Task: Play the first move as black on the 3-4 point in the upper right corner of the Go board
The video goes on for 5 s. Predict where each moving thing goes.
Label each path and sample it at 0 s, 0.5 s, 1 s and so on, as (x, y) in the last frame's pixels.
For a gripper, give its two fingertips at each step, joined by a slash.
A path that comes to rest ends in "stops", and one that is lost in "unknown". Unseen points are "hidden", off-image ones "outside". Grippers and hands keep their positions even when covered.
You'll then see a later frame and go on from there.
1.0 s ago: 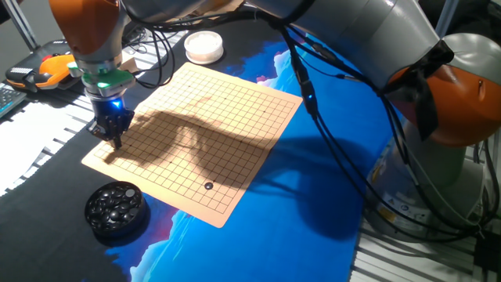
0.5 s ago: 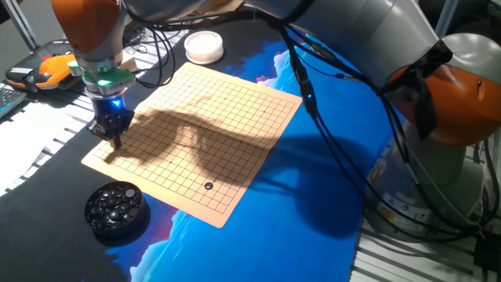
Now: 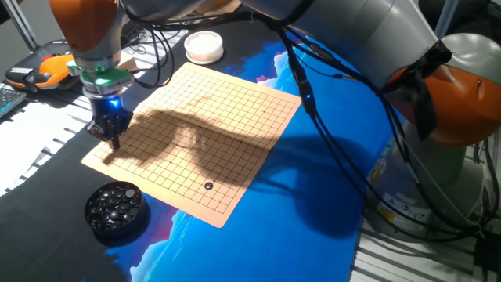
gripper: (113, 147)/(114, 146) (112, 148)/(114, 147) (112, 148)/(115, 147) (112, 148)/(115, 147) (112, 148)/(115, 146) (110, 149)/(117, 145) (109, 149)/(118, 144) (109, 148)/(119, 143) (108, 147)/(117, 141) (109, 144)/(112, 142) (109, 136)/(109, 136)

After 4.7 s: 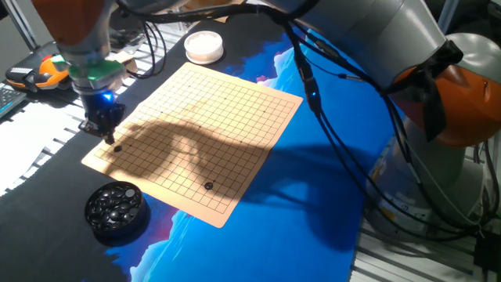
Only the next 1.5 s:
gripper: (109, 141)/(109, 141) (111, 134)/(111, 134) (115, 132)/(115, 132) (115, 132)/(115, 132)

